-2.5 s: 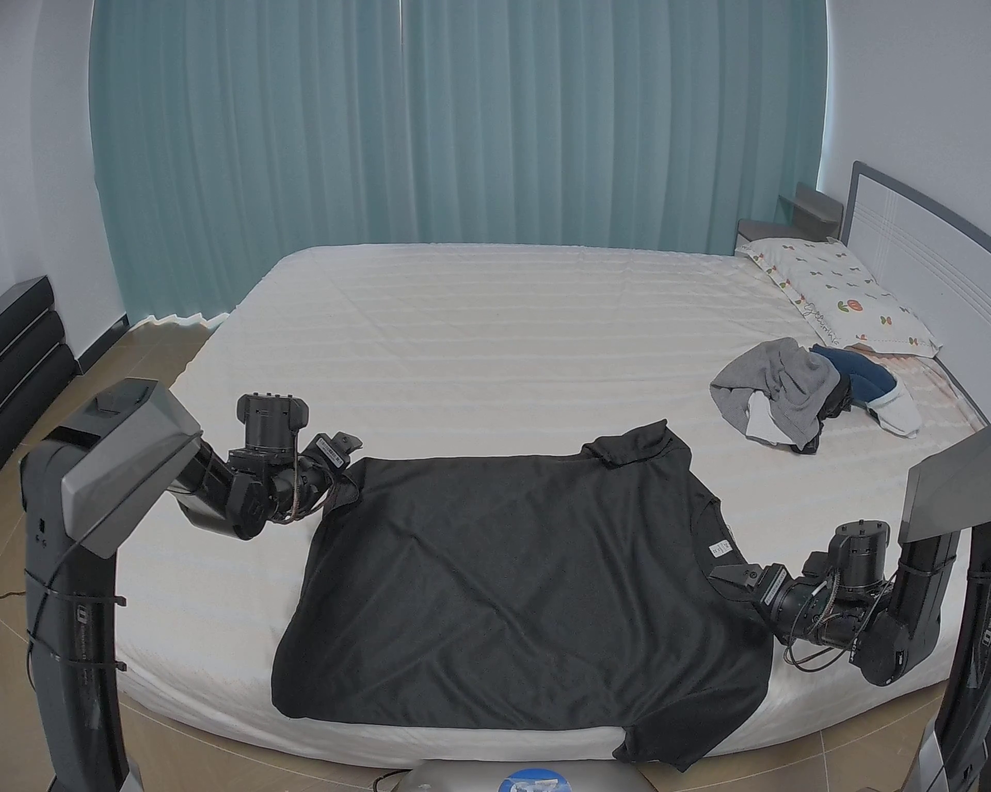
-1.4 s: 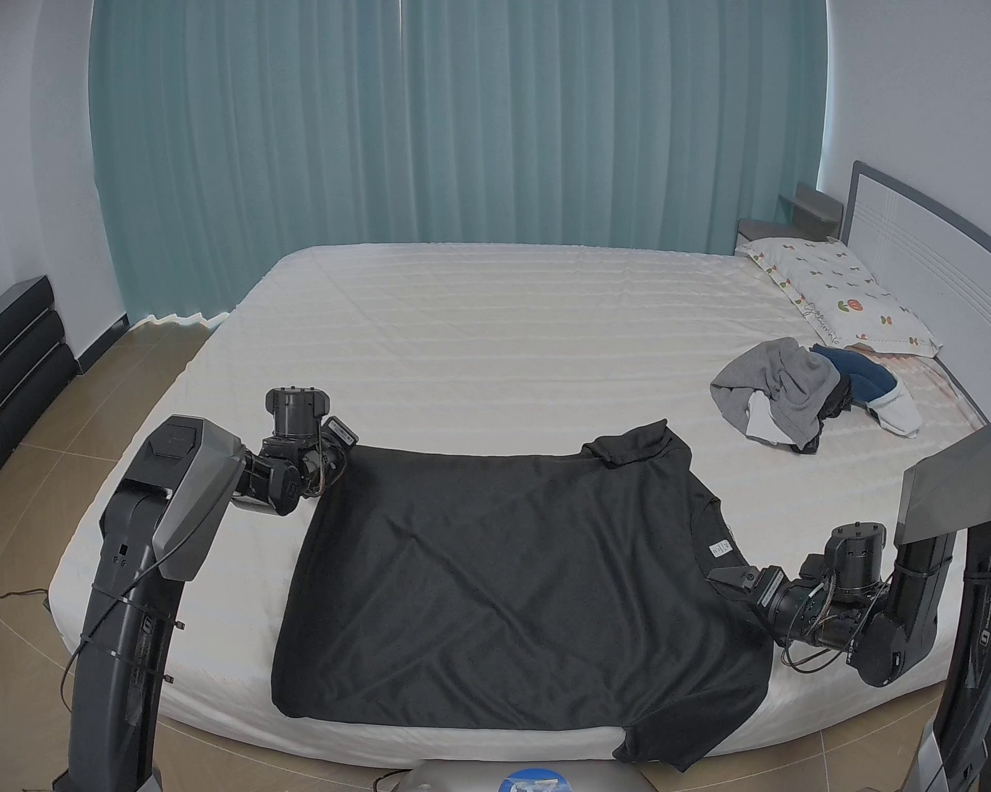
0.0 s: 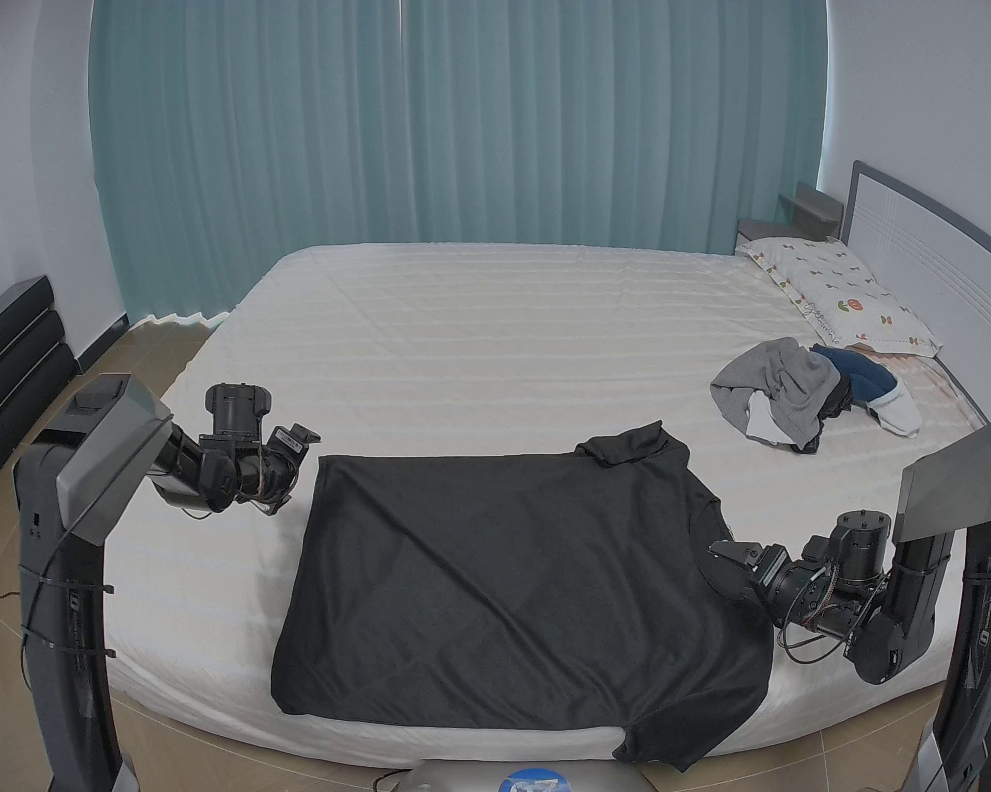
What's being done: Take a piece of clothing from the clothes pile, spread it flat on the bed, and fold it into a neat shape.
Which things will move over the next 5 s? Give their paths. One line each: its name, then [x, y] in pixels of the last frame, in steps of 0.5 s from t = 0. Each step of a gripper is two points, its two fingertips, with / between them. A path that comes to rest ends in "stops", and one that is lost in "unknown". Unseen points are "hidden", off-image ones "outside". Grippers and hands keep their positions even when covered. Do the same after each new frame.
black T-shirt: [526, 592] [538, 594] [542, 604] [543, 616] stops
robot's left gripper: [289, 499]/[316, 442] [286, 509]/[306, 445] [293, 527]/[314, 463] [304, 536]/[327, 472] [305, 538]/[329, 475] [305, 542]/[328, 479] [305, 543]/[328, 480] [305, 543]/[328, 479] [305, 543]/[328, 480] [305, 541]/[328, 478] [299, 497]/[326, 440]
robot's right gripper: [716, 541]/[743, 584] [711, 541]/[738, 585] [697, 511]/[726, 557] [661, 447]/[694, 495] [639, 434]/[673, 478] [631, 428]/[664, 472] [625, 420]/[657, 463] [627, 367]/[660, 400] [626, 395]/[661, 426] [681, 400]/[717, 432] [687, 428]/[722, 459]

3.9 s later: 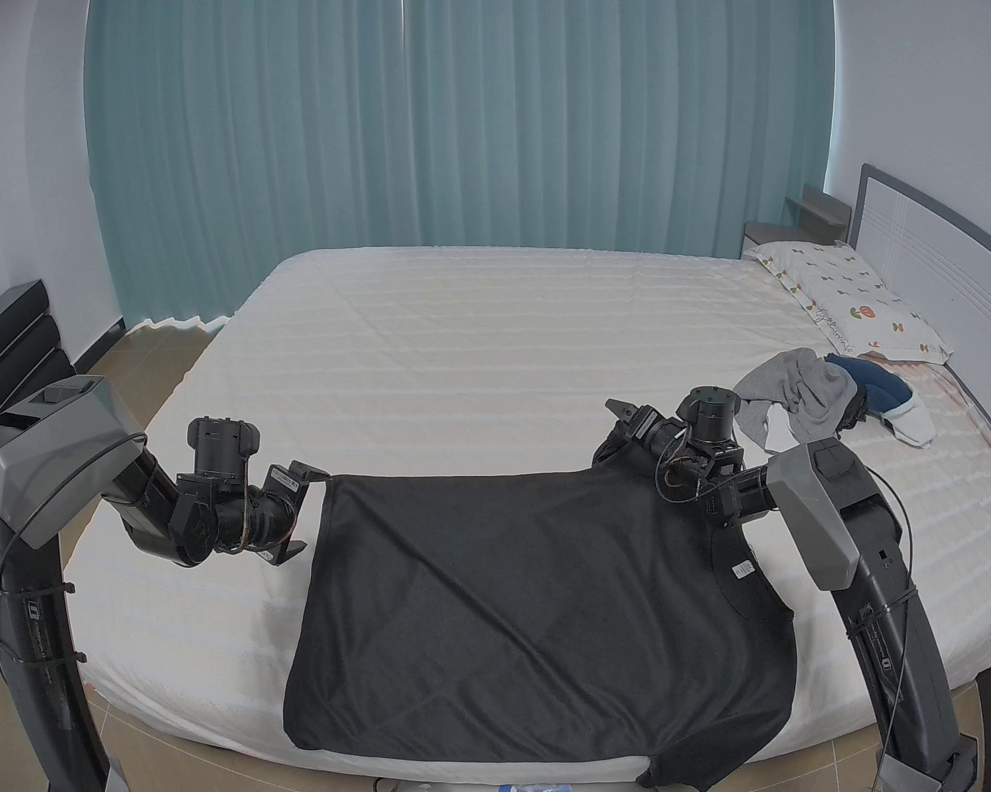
black T-shirt: [543, 614] [544, 613] [545, 612] [545, 611] [545, 611] [544, 606] [541, 597] stops
robot's left gripper: [305, 543]/[328, 480] [305, 543]/[328, 480] [302, 503]/[326, 443] [311, 484]/[343, 435] [320, 495]/[356, 452] [336, 477]/[338, 475] [322, 459]/[324, 457] [323, 459]/[324, 457] [313, 483]/[340, 441] [295, 502]/[326, 451] [276, 582]/[307, 525]
robot's right gripper: [618, 396]/[653, 427] [674, 388]/[709, 421] [688, 427]/[724, 458] [680, 434]/[716, 465] [674, 439]/[710, 469] [689, 449]/[691, 451] [701, 422]/[703, 424] [707, 413]/[709, 415] [685, 418]/[720, 449] [711, 443]/[748, 478] [740, 515]/[778, 555]

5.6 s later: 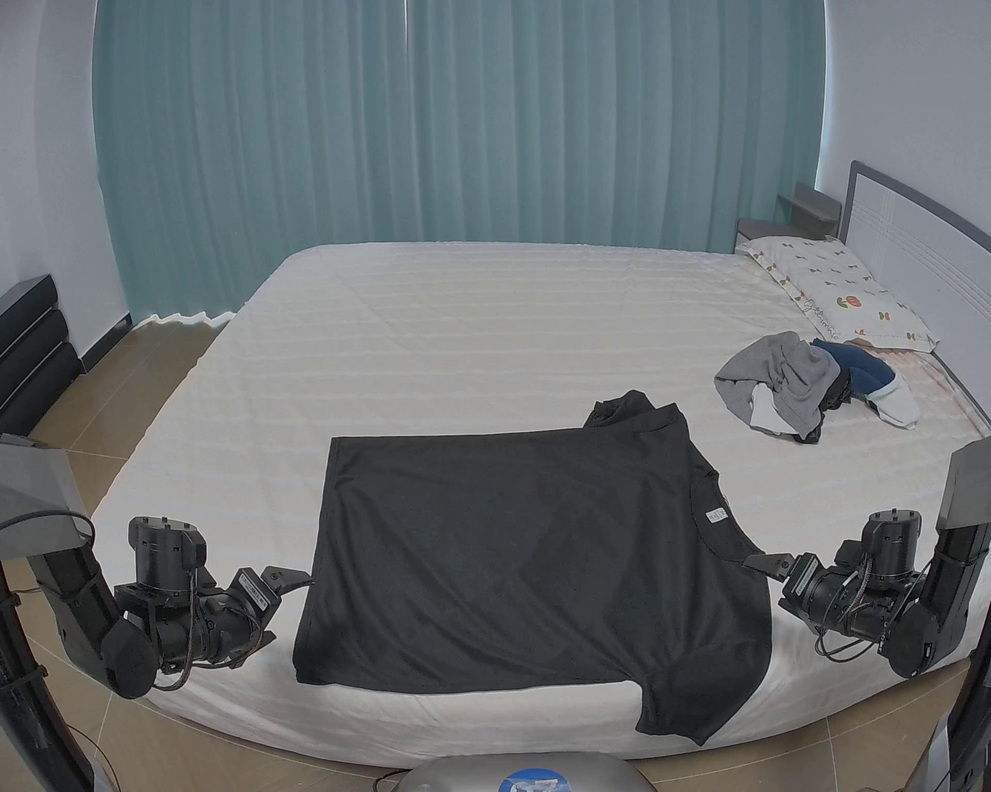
robot's left gripper: [271, 634]/[309, 584] [279, 663]/[334, 631] [303, 671]/[329, 659] [292, 686]/[295, 685] [285, 681]/[317, 667] [293, 670]/[343, 650] [299, 680]/[302, 678] [293, 681]/[297, 680] stops
robot's right gripper: [750, 558]/[782, 597] [745, 576]/[778, 614] [746, 584]/[780, 620] [746, 622]/[787, 646] [743, 631]/[784, 655] [741, 633]/[782, 657] [743, 642]/[786, 662] [741, 638]/[783, 657] [760, 646]/[763, 648] [779, 649]/[781, 650] [741, 631]/[779, 650]

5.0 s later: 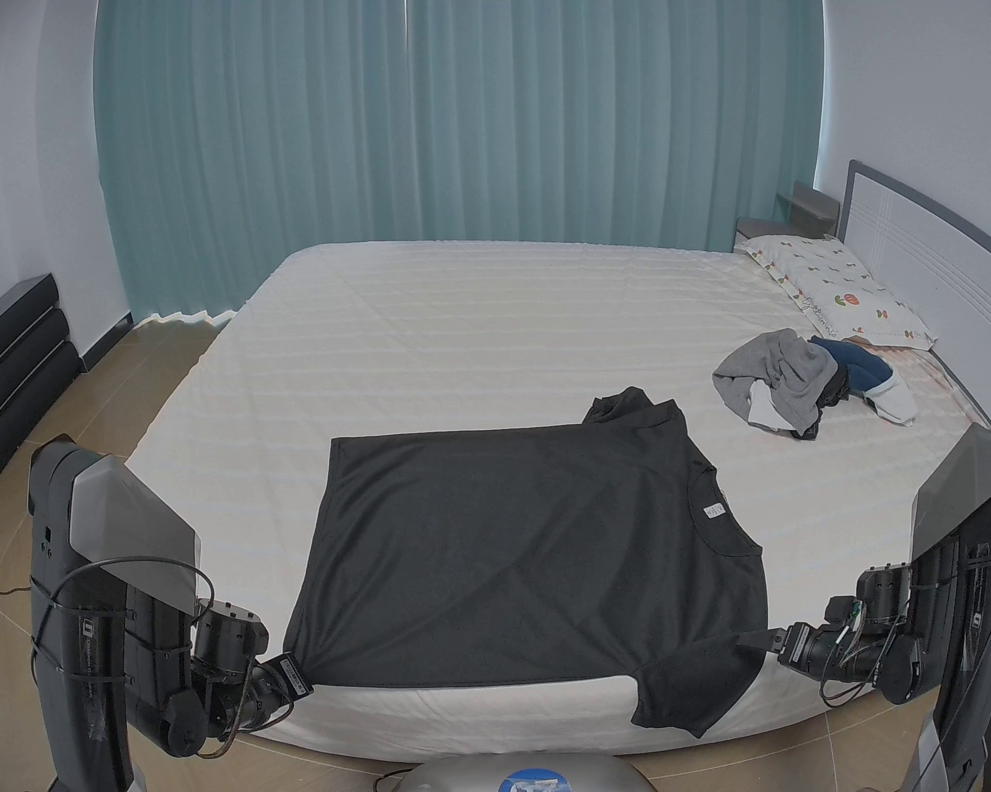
black T-shirt: [533, 558] [533, 558] [533, 558] [533, 558] [535, 558] [537, 563] [538, 578] [539, 580] [539, 561] [539, 545] [537, 540]
robot's left gripper: [291, 678]/[294, 677] [292, 677]/[295, 676] [292, 677]/[295, 676] [292, 677]/[295, 676] [288, 673]/[291, 672] [272, 665]/[275, 663] [265, 692]/[269, 691] [264, 693]/[268, 692] [264, 626]/[266, 624] [268, 580]/[270, 578] [280, 561]/[282, 558]
robot's right gripper: [741, 631]/[779, 650] [733, 637]/[772, 654] [725, 630]/[764, 645] [752, 642]/[755, 643] [773, 650]/[775, 651] [780, 663]/[782, 663] [790, 676]/[792, 676] [797, 677]/[799, 677] [799, 614]/[800, 615] [789, 555]/[790, 556] [772, 534]/[773, 535]

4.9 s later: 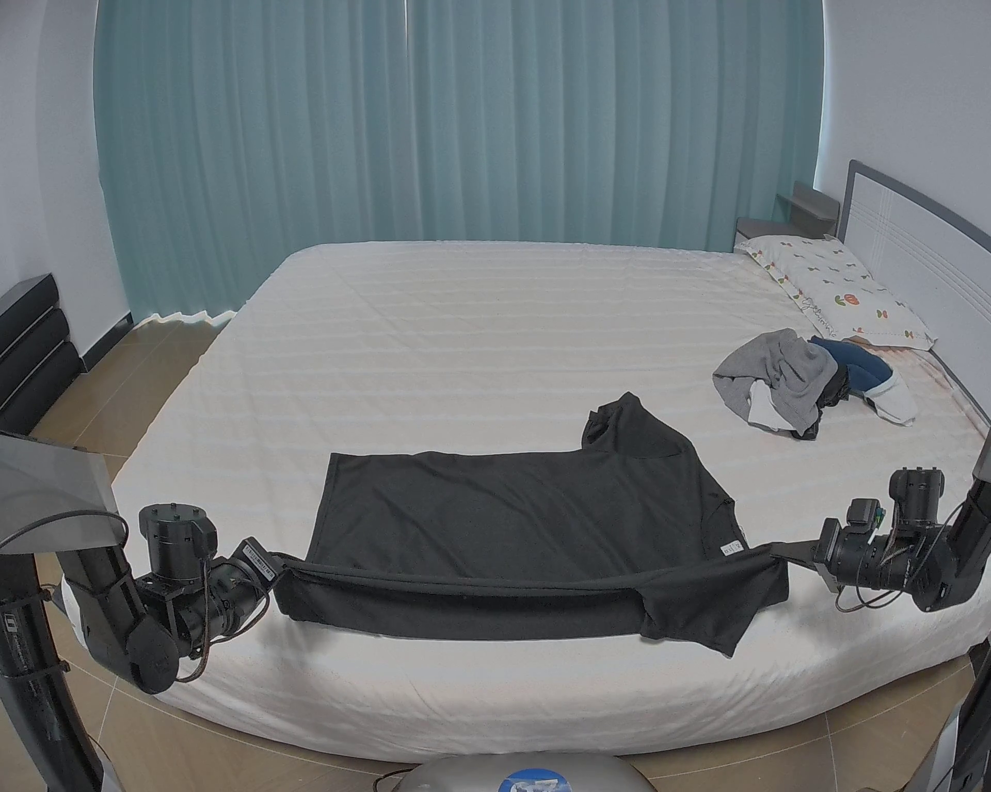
robot's left gripper: [277, 563]/[280, 561] [292, 562]/[294, 559] [300, 556]/[302, 553] [296, 549]/[298, 546] [294, 565]/[320, 528] [286, 570]/[317, 515] [281, 582]/[311, 525] stops
robot's right gripper: [774, 539]/[776, 541] [760, 511]/[761, 513] [743, 516]/[745, 518] [744, 517]/[746, 519] [732, 509]/[752, 535] [735, 514]/[765, 549] [702, 546]/[742, 571] [694, 559]/[733, 583] [727, 578]/[729, 579] [736, 574]/[738, 575] [723, 530]/[754, 567]

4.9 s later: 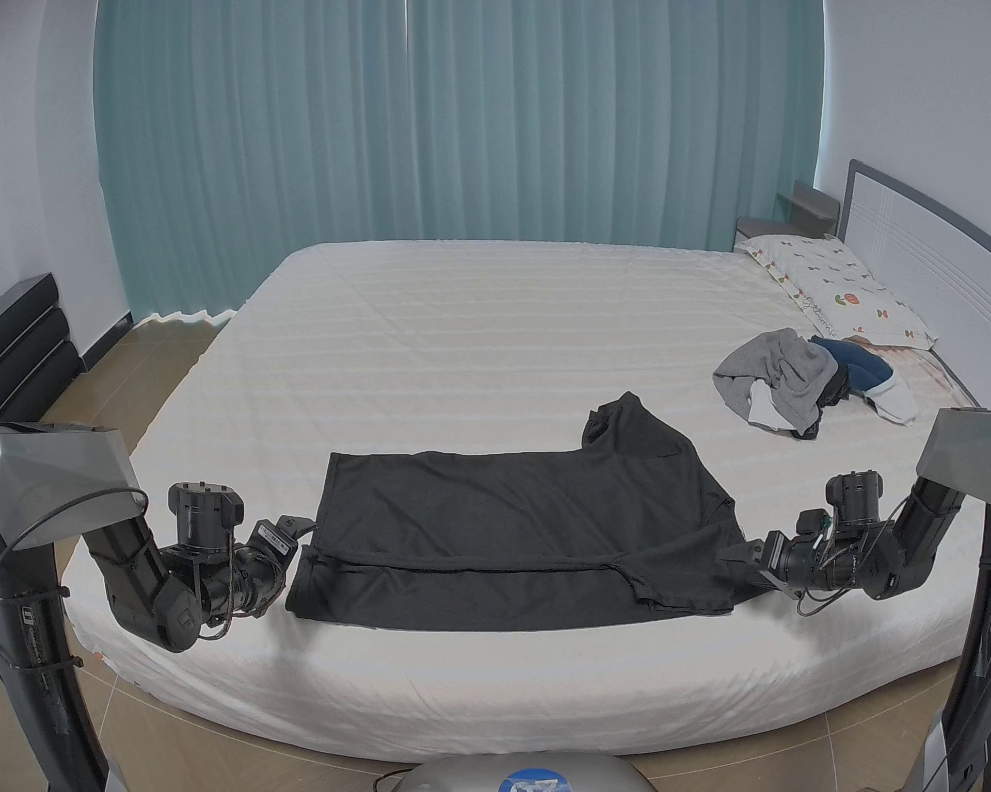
black T-shirt: [536, 535] [537, 543] [537, 565] stops
robot's left gripper: [282, 583]/[312, 527] [289, 580]/[319, 522] [312, 590]/[347, 534] [323, 601]/[369, 555] [309, 576]/[353, 529] [290, 575]/[325, 522] [279, 621]/[325, 582] [278, 633]/[320, 605] [283, 639]/[286, 638] [260, 639]/[295, 625] [259, 619]/[310, 581]
robot's right gripper: [721, 543]/[752, 571] [733, 505]/[755, 554] [730, 511]/[752, 559] [728, 512]/[751, 560] [728, 511]/[750, 559] [727, 515]/[750, 563] [731, 516]/[754, 564] [732, 517]/[754, 565] [732, 516]/[755, 565] [732, 514]/[755, 563] [741, 510]/[770, 560]

